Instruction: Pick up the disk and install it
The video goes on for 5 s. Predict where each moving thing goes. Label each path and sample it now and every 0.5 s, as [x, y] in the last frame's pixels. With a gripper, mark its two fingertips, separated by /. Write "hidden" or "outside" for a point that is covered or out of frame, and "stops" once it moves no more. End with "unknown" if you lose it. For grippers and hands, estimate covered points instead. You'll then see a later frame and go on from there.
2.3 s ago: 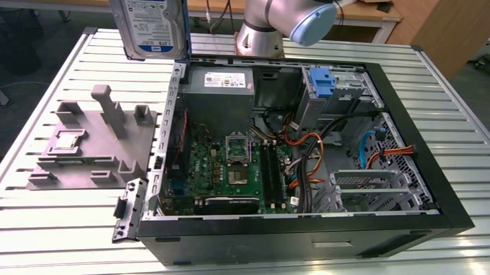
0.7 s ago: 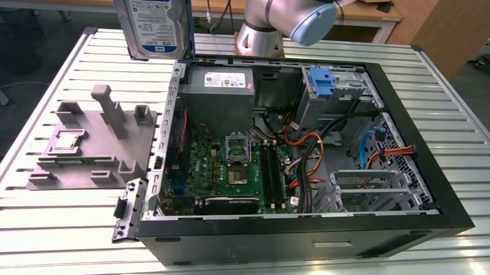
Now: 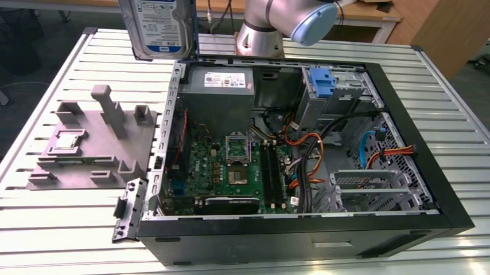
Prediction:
hard disk in blue caddy: [159, 18] [162, 18] [165, 18] [169, 18] [172, 18] [176, 18] [179, 18] [181, 19] [183, 21] [185, 22] [188, 23]
gripper: outside outside outside outside outside outside outside outside outside outside outside/[162, 2]

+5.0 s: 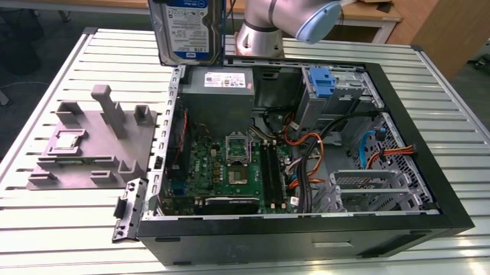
hard disk in blue caddy: [188, 23] [188, 24] [191, 25] [200, 26] [204, 27] [208, 28] [211, 29] [213, 30] [216, 31] [224, 32] [228, 34]
gripper: outside/[162, 2] outside/[162, 4] outside/[163, 5] outside/[173, 6] outside/[186, 6] outside/[189, 7] outside/[189, 9] [191, 1]/[189, 10] [191, 3]/[190, 12] [202, 4]/[201, 13] [209, 5]/[208, 14]

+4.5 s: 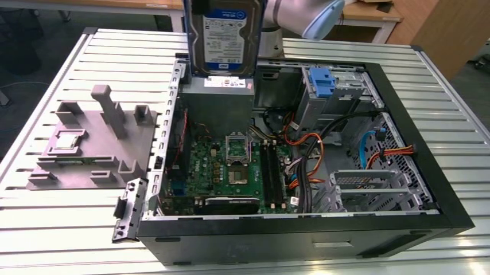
hard disk in blue caddy: [224, 32] [228, 34] [230, 37] [231, 41] [234, 43] [238, 44] [248, 45] [258, 45] [261, 46] [263, 47] [265, 48]
gripper: [202, 4]/[201, 13] [209, 5]/[208, 14] [209, 8]/[208, 18] [208, 12]/[208, 22] [208, 15]/[208, 25] [215, 15]/[215, 26] [226, 16]/[226, 26] [236, 16]/[236, 27] [241, 17]/[242, 28] stops

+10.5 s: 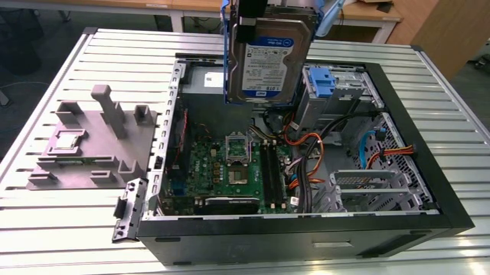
hard disk in blue caddy: [267, 57] [268, 58] [268, 59] [268, 60] [269, 60] [269, 61] [270, 63] [273, 65] [282, 67] [283, 74] [285, 81]
gripper: [244, 29]/[245, 41] [244, 30]/[245, 42] [244, 31]/[245, 43] [244, 31]/[245, 43] [244, 31]/[245, 43] [244, 32]/[245, 44] [244, 35]/[245, 48] [247, 37]/[248, 50] [257, 38]/[259, 51] [258, 43]/[260, 56] [260, 53]/[262, 67]

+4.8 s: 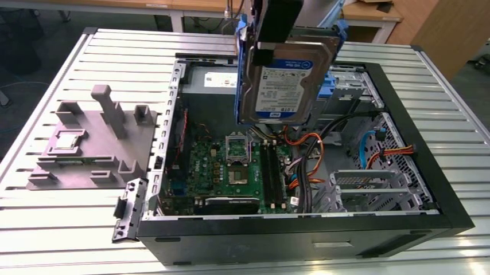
hard disk in blue caddy: [284, 78] [286, 86] [289, 88] [296, 90] [305, 91] [308, 91] [309, 91] [309, 91] [310, 95] [316, 99] [325, 103]
gripper: [259, 49]/[261, 63] [260, 58]/[262, 72] [262, 61]/[265, 76] [271, 62]/[274, 77] [281, 63]/[284, 77] [284, 63]/[287, 78] [284, 63]/[287, 78] [283, 63]/[287, 78] [284, 66]/[288, 81] [288, 72]/[292, 88] [301, 74]/[306, 90]

